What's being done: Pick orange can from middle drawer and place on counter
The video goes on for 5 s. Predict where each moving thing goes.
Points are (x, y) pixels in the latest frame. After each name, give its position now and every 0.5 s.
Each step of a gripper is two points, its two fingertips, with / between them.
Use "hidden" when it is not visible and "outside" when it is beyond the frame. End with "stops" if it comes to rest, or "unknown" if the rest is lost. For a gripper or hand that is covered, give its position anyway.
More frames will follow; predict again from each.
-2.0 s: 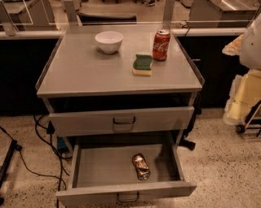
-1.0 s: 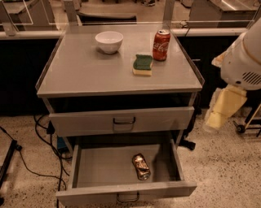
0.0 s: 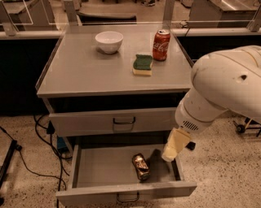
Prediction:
robot gripper: (166, 158)/(179, 108) (166, 160)/(179, 110) (163, 164)/(175, 119) (160, 168)/(172, 128) (157, 170)/(171, 134) (155, 176)/(168, 141) (149, 180)/(164, 147) (142, 186)/(158, 154) (141, 186)/(157, 154) (138, 181)/(153, 156) (139, 173)/(150, 157)

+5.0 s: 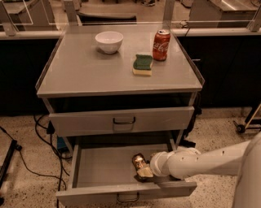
crushed orange can: (141, 167) (141, 167) (141, 167) (141, 167) (141, 167) (141, 166) (141, 165) (140, 162) (137, 153) (135, 145) (134, 143)
robot gripper: (139, 173)/(150, 157) (138, 173)/(150, 157) (137, 175)/(148, 158) (134, 176)/(145, 160) (133, 177)/(145, 160) (133, 178)/(145, 162) (134, 176)/(144, 163) (135, 173)/(145, 160) (134, 164)/(143, 150) (132, 155)/(140, 141) (133, 153)/(140, 138)

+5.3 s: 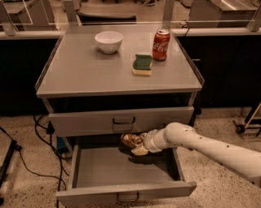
crushed orange can: (134, 141) (141, 144) (147, 146) (152, 146) (152, 139) (152, 138) (154, 123) (155, 100) (155, 91) (143, 82) (128, 74)
robot gripper: (133, 152)/(140, 136) (141, 154)/(145, 137) (149, 157)/(150, 138) (156, 157)/(155, 137) (158, 150)/(154, 130) (158, 149)/(154, 128) (160, 134)/(155, 112) (163, 113)/(157, 89) (163, 104)/(157, 79) (152, 94)/(145, 70) (138, 86)/(130, 62)

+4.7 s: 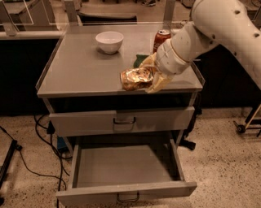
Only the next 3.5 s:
crushed orange can: (139, 78) (122, 72) (106, 65) (101, 67) (95, 69) (96, 70) (96, 72) (97, 73)
robot gripper: (148, 91)/(141, 67) (133, 83)/(124, 60) (117, 76)/(108, 54) (112, 77)/(103, 56) (106, 78)/(99, 58) (106, 79)/(99, 59) (106, 80)/(99, 60) (108, 82)/(101, 61)

